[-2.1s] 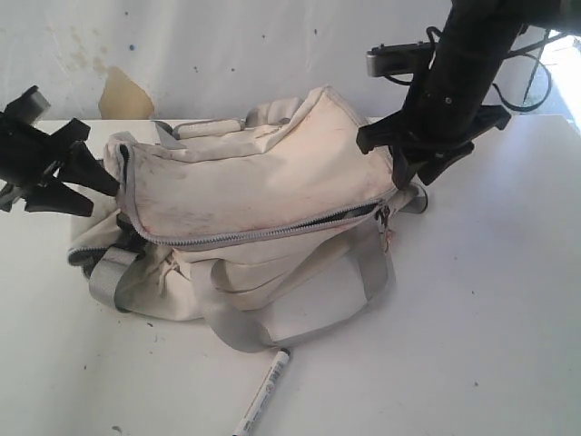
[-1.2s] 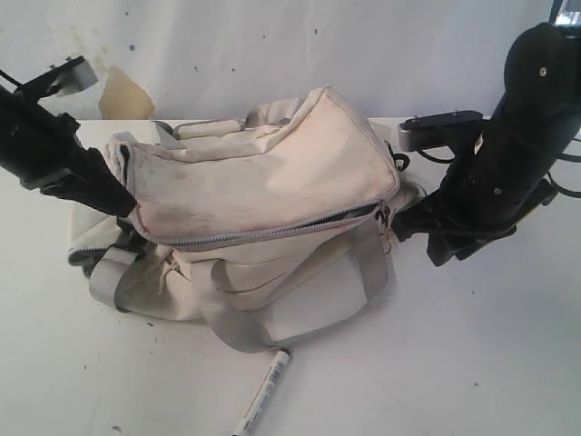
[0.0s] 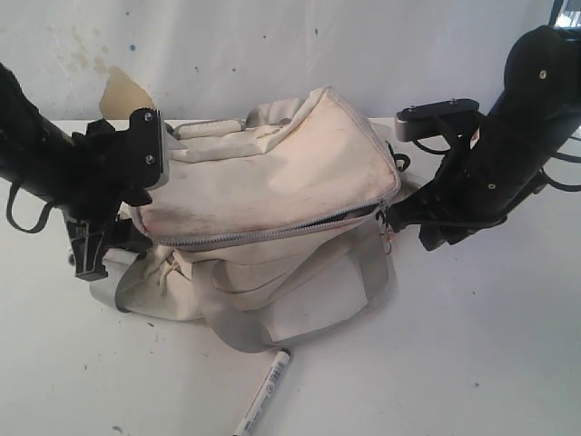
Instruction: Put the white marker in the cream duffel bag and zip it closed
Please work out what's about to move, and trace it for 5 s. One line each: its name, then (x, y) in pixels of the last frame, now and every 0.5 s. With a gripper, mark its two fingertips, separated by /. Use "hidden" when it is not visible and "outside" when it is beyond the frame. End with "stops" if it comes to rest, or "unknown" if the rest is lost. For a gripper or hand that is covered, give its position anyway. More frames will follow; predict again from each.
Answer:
white marker: (262, 396) (262, 396) (262, 396) hidden hidden hidden (262, 411) (266, 409) (267, 377) (247, 296) (233, 207)
cream duffel bag: (245, 211) (245, 211) (244, 205) (244, 202) (243, 199) stops
robot's left gripper: (149, 204)/(149, 253) (168, 190)/(169, 194) (182, 95)/(185, 97) (137, 71)/(140, 70) stops
robot's right gripper: (423, 247)/(444, 241) (420, 243)/(441, 237) (406, 251)/(427, 246) (292, 333)/(328, 298) outside/(252, 380) outside/(241, 389) (268, 434)/(258, 400) (268, 427)/(264, 411) (267, 399)/(264, 383) (225, 303)/(224, 285) (190, 201)/(193, 184)

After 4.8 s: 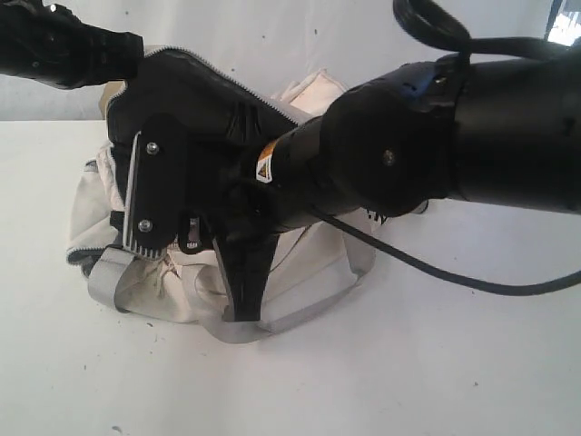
white marker: (227, 239) (243, 160) (249, 163) (265, 168) (267, 186) (269, 204) (271, 215) (271, 215) (271, 215) hidden hidden
cream duffel bag: (242, 196) (242, 196) (242, 196) (242, 196) (242, 196) (242, 196) (242, 197) (243, 203) (244, 208) stops
robot's left gripper: (137, 70)/(140, 70) (137, 70)/(140, 70) (137, 71)/(140, 70) (137, 71)/(140, 70) (137, 71)/(140, 70) (137, 70)/(140, 70) (140, 75)/(144, 74) (154, 104)/(156, 104) (139, 113)/(185, 115) (123, 132)/(177, 134) (83, 183)/(157, 175)
robot's right gripper: (193, 242)/(194, 224) (225, 164)/(233, 151) (238, 167)/(248, 161) (254, 172)/(268, 164) (242, 177)/(278, 160) (254, 174)/(279, 164) (299, 188)/(299, 188) (398, 227)/(398, 227) (429, 218)/(429, 218) (420, 193)/(433, 195) (403, 149)/(432, 155)

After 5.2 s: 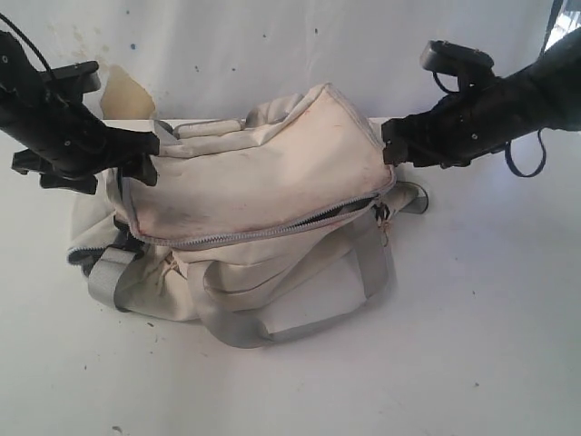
cream duffel bag: (245, 210) (255, 212) (265, 213) (275, 215) (290, 228) (296, 231) (296, 228) (295, 224) (295, 224) (293, 224) (290, 224)
robot's left gripper: (94, 190)/(164, 181) (119, 210)/(164, 201) (141, 195)/(146, 194) (164, 152)/(168, 151) (180, 167)/(197, 162) (153, 129)/(200, 122) (215, 142)/(241, 134) (346, 190)/(380, 189) (362, 229)/(400, 236) (355, 216)/(393, 221) (379, 247)/(419, 251)
robot's right gripper: (386, 157)/(414, 161) (366, 155)/(386, 157) (381, 161)/(385, 161) (421, 167)/(425, 168) (437, 210)/(441, 211) (438, 212)/(443, 212) (423, 186)/(427, 187) (413, 174)/(417, 176) (414, 176)/(418, 177) (402, 169)/(406, 172) (387, 160)/(390, 163)

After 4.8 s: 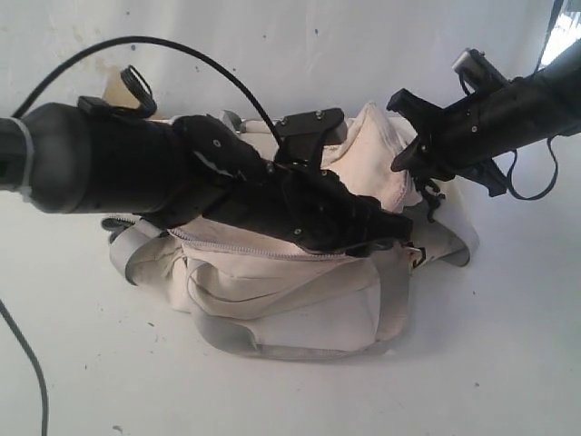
robot's left gripper: (367, 236)/(405, 240) (395, 259)/(436, 258) (390, 262)/(423, 262) (394, 261)/(437, 260) (391, 243)/(421, 242) (379, 235)/(421, 233) (370, 226)/(411, 224) (395, 232)/(396, 232) (410, 257)/(411, 258) (363, 287)/(365, 287) (289, 297)/(290, 298)
robot's right gripper: (393, 166)/(397, 169) (393, 158)/(396, 161) (390, 156)/(392, 159) (388, 156)/(391, 160) (388, 156)/(391, 159) (386, 155)/(389, 158) (384, 154)/(387, 157) (383, 155)/(385, 158) (383, 158)/(386, 161) (398, 173)/(401, 175) (401, 178)/(404, 180)

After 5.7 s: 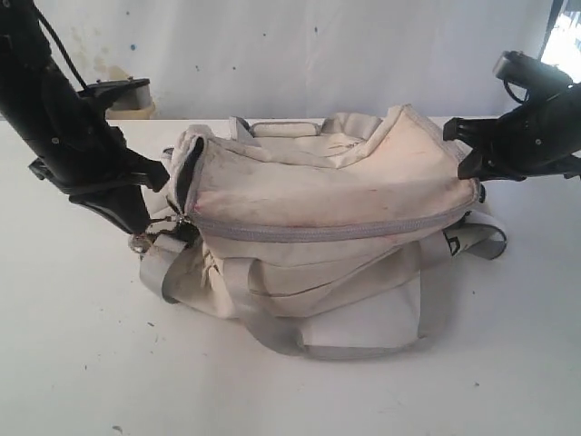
cream duffel bag: (313, 221) (334, 224) (334, 224) (334, 224) (334, 224) (334, 224) (334, 224) (333, 226) (331, 229) (329, 232) (325, 236)
robot's left gripper: (141, 234)/(142, 234) (135, 199)/(135, 199) (173, 239)/(175, 240) (195, 257)/(213, 270) (204, 279)/(225, 294) (233, 280)/(253, 294) (245, 288)/(263, 302) (256, 288)/(257, 289) (239, 274)/(240, 275) (200, 277)/(201, 278) (189, 273)/(190, 274)
robot's right gripper: (466, 174)/(470, 175) (487, 175)/(495, 175) (457, 165)/(497, 169) (464, 139)/(505, 143) (462, 137)/(503, 142) (460, 134)/(501, 141) (460, 134)/(501, 141) (460, 134)/(501, 140) (459, 134)/(500, 141) (406, 170)/(439, 168) (333, 225)/(357, 208)

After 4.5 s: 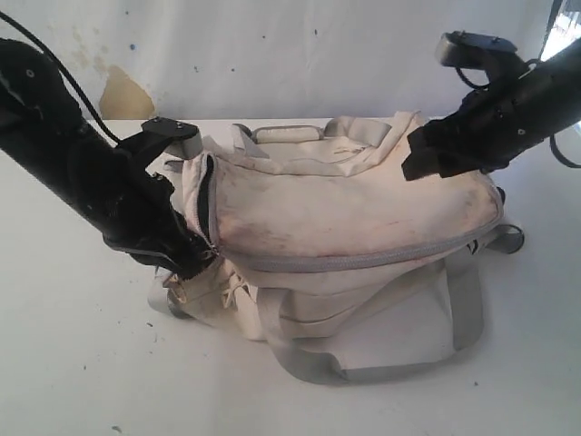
robot's left gripper: (200, 277)/(201, 278) (189, 273)/(190, 274) (181, 276)/(182, 276) (212, 254)/(213, 255) (199, 245)/(200, 246) (202, 248)/(203, 248) (202, 248)/(203, 248) (202, 246)/(203, 246) (213, 238)/(214, 238) (209, 238)/(210, 239) (178, 225)/(179, 225)
robot's right gripper: (406, 170)/(439, 168) (333, 225)/(357, 208) (334, 231)/(356, 213) (317, 287)/(325, 253) (283, 278)/(293, 241) (263, 275)/(277, 241) (266, 276)/(274, 242) (242, 282)/(249, 246) (237, 276)/(242, 248) (245, 281)/(249, 263) (266, 281)/(267, 276)

